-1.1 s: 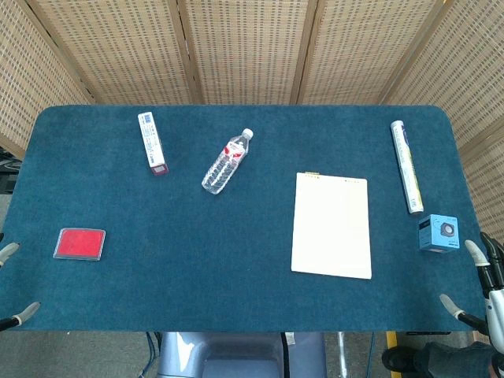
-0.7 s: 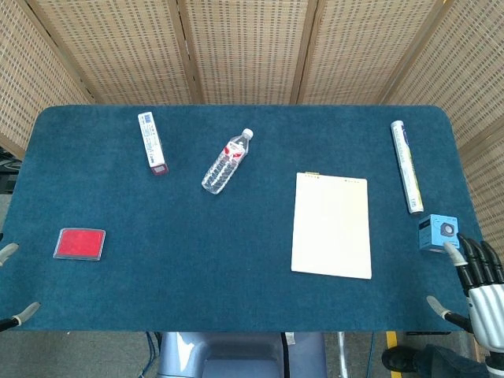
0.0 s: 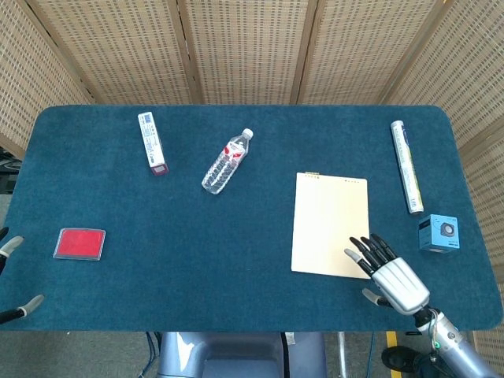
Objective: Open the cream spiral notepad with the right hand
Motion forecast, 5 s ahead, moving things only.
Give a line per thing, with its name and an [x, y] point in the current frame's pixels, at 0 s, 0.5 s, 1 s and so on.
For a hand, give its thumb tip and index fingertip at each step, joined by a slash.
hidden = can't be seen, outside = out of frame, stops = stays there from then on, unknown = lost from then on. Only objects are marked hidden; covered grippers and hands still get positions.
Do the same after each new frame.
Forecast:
cream spiral notepad: [332, 225] [332, 225] [332, 225] [332, 225] [329, 220] [327, 215] [326, 217] [328, 222] [331, 242] [327, 286] [315, 295]
right robot hand: [364, 291]/[345, 250] [355, 278]/[335, 247] [358, 283]/[338, 254] [358, 278]/[340, 249] [357, 269]/[341, 238] [353, 260]/[337, 224] [349, 256]/[334, 225] [351, 258]/[344, 245] [354, 274]/[346, 263] [360, 312]/[349, 301] [349, 282]/[341, 271]

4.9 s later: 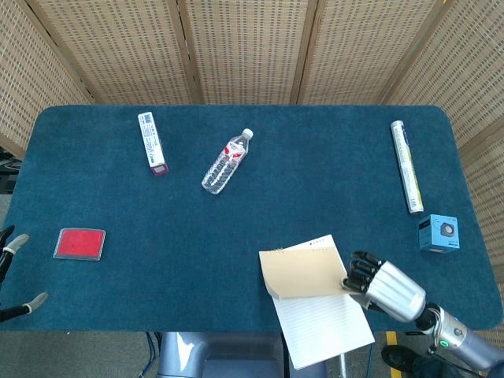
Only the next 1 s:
cream spiral notepad: [315, 299] [314, 265] [299, 240]
left robot hand: [47, 294]/[28, 235] [46, 283]/[28, 226] [47, 275]/[28, 220]
right robot hand: [350, 295]/[342, 284] [347, 203]/[339, 187] [343, 175]/[340, 150]

